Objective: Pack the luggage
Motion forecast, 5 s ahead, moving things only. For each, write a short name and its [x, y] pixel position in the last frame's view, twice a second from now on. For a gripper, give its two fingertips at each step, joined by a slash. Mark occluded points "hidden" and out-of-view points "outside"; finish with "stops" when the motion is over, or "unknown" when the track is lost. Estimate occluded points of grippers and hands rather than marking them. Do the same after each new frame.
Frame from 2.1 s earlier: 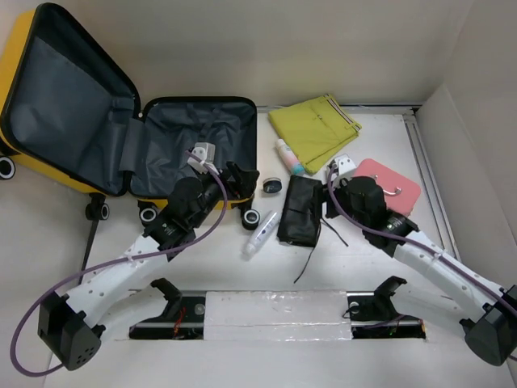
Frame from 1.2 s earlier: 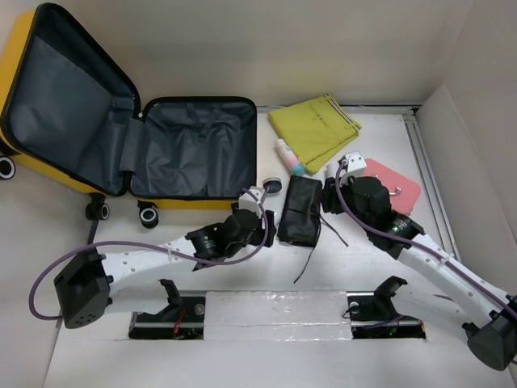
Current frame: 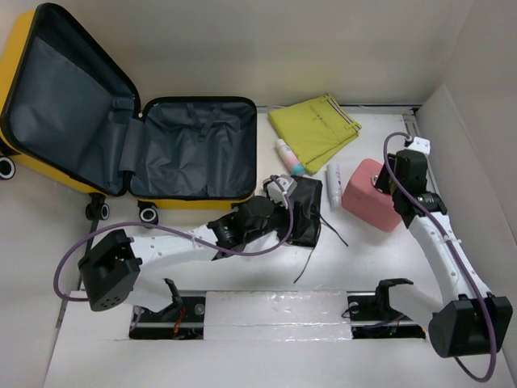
pink cosmetic case: [381, 194] [381, 194] [380, 199] [380, 199] [379, 199] [377, 189] [370, 156] [241, 135] [186, 149] [179, 136] [190, 137]
robot's left gripper: [296, 212]/[312, 221] [295, 215]/[310, 225] [290, 214]/[305, 225] [285, 211]/[300, 221] [282, 209]/[297, 219] [280, 209]/[294, 218] [270, 200]/[285, 207] [213, 175]/[229, 175] [178, 169]/[189, 163] [171, 171]/[184, 162] [177, 179]/[196, 167]
robot's right gripper: [383, 177]/[395, 181] [369, 180]/[383, 182] [370, 184]/[378, 186] [368, 187]/[377, 189] [373, 184]/[373, 184] [382, 175]/[382, 175] [371, 145]/[371, 145] [250, 119]/[250, 119] [184, 140]/[184, 140] [174, 119]/[175, 120] [197, 103]/[210, 109]

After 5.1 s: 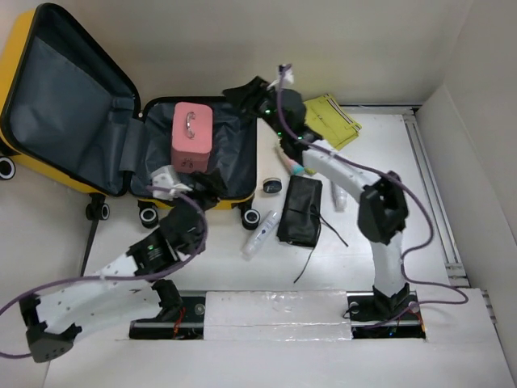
pink cosmetic case: [192, 137] [194, 138] [195, 138] [195, 138] [196, 139] [194, 139] [190, 139] [185, 140] [176, 143] [167, 149] [162, 153]
robot's left gripper: [193, 179]/[216, 168] [182, 133]/[202, 122] [191, 125]/[208, 117] [191, 129]/[203, 124] [187, 130]/[201, 125] [186, 130]/[193, 127] [179, 128]/[184, 126] [164, 126]/[166, 125] [144, 130]/[146, 129] [137, 121]/[144, 119] [149, 114]/[167, 108]
robot's right gripper: [225, 92]/[234, 95] [290, 141]/[293, 141] [286, 185]/[295, 181] [288, 197]/[298, 192] [292, 202]/[302, 197] [294, 199]/[304, 194] [296, 199]/[306, 194] [299, 198]/[309, 193] [299, 197]/[309, 192] [299, 198]/[309, 192] [305, 195]/[305, 195]

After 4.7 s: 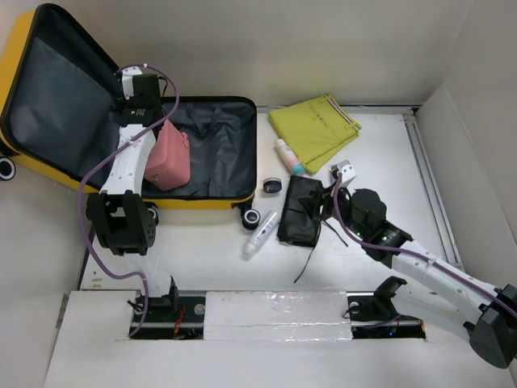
black pouch with ties: [301, 211] [301, 211] [301, 211] [300, 210] [314, 204] [280, 180] [222, 166] [209, 163] stops
white bottle with blue label: [261, 234] [261, 234] [261, 234] [261, 234] [262, 235] [265, 236] [267, 237] [269, 238] [270, 235] [263, 165] [245, 169]
robot's left gripper: [130, 122]/[146, 116] [221, 110]/[241, 107] [250, 186]/[268, 187] [243, 196]/[262, 198] [243, 208]/[262, 211] [221, 195]/[239, 194] [223, 197]/[243, 195] [252, 231]/[274, 238] [268, 239]/[276, 243] [266, 177]/[278, 177] [232, 162]/[253, 158]
robot's right gripper: [299, 197]/[309, 192] [303, 201]/[314, 198] [314, 213]/[332, 213] [315, 213]/[317, 213] [322, 207]/[322, 207] [283, 145]/[283, 145] [229, 116]/[244, 111] [290, 167]/[305, 162] [306, 178]/[321, 173] [312, 181]/[327, 177] [313, 186]/[328, 181]

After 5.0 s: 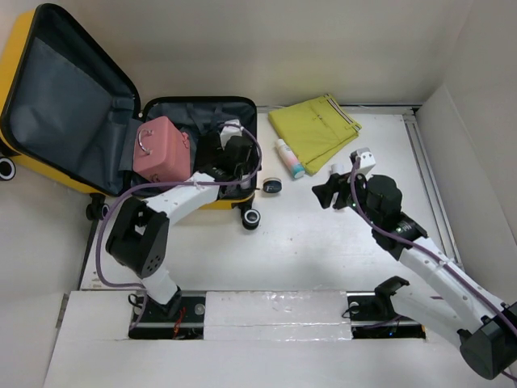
white bottle with blue label: [245, 169] [236, 175] [235, 176] [234, 176] [234, 176] [234, 176] [234, 176] [234, 176] hidden [234, 176] [234, 176]
white spray bottle: [339, 188] [339, 188] [335, 185] [330, 182] [246, 158] [209, 173] [204, 179] stops
robot's left gripper: [232, 164]/[254, 159] [232, 162]/[257, 157] [231, 184]/[255, 181] [227, 180]/[248, 176] [213, 171]/[231, 167] [244, 189]/[265, 192] [247, 183]/[261, 185] [250, 187]/[253, 188] [230, 174]/[232, 174] [205, 161]/[207, 161] [203, 163]/[218, 158]
robot's right gripper: [313, 186]/[328, 182] [333, 182]/[355, 186] [330, 184]/[344, 187] [328, 187]/[337, 189] [243, 146]/[254, 143] [268, 160]/[281, 157] [287, 177]/[300, 174] [293, 178]/[306, 175] [290, 181]/[300, 180] [273, 181]/[288, 172] [269, 192]/[282, 182]

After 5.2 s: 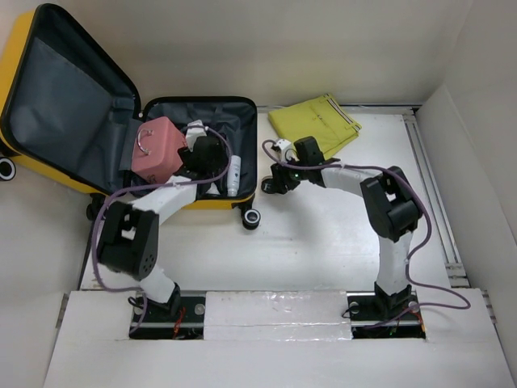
round dark compact: [270, 185] [275, 174] [260, 154] [235, 142] stops
pink and teal bottle: [290, 158] [290, 158] [290, 158] [290, 158] [289, 159] [281, 161] [245, 147] [218, 160] [213, 164] stops
robot's left gripper: [200, 163]/[221, 156] [214, 148]/[238, 142] [207, 149]/[229, 144] [216, 162]/[237, 159] [218, 165]/[239, 163] [215, 168]/[237, 166] [205, 170]/[227, 167] [213, 172]/[229, 168] [298, 137]/[309, 136] [312, 139]/[314, 139] [299, 151]/[311, 148]
robot's right gripper: [271, 190]/[277, 185] [281, 181]/[285, 178] [233, 159]/[243, 151] [289, 144]/[303, 141] [287, 166]/[297, 164] [290, 175]/[300, 173] [254, 154]/[264, 150] [261, 164]/[273, 160] [334, 178]/[340, 178] [339, 195]/[339, 195] [340, 201]/[345, 200]

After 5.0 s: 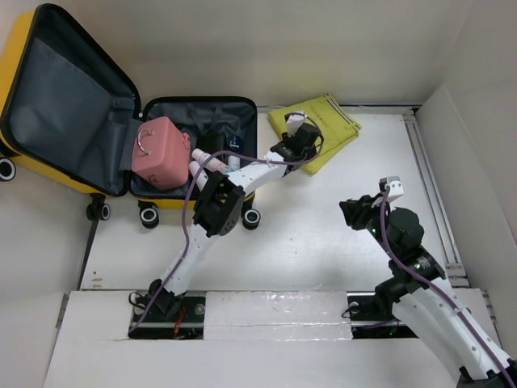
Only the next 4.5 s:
folded yellow garment: [314, 131] [315, 131] [318, 151] [319, 165] [319, 165] [325, 163] [330, 171] [334, 186] [334, 184] [314, 164]
robot's left gripper: [299, 153]/[310, 150] [303, 166]/[305, 166] [320, 193]/[322, 194] [303, 191]/[316, 190] [292, 191]/[304, 184] [302, 182]/[304, 180] [314, 193]/[316, 193] [297, 203]/[309, 200] [308, 201]/[310, 200] [305, 175]/[308, 175]

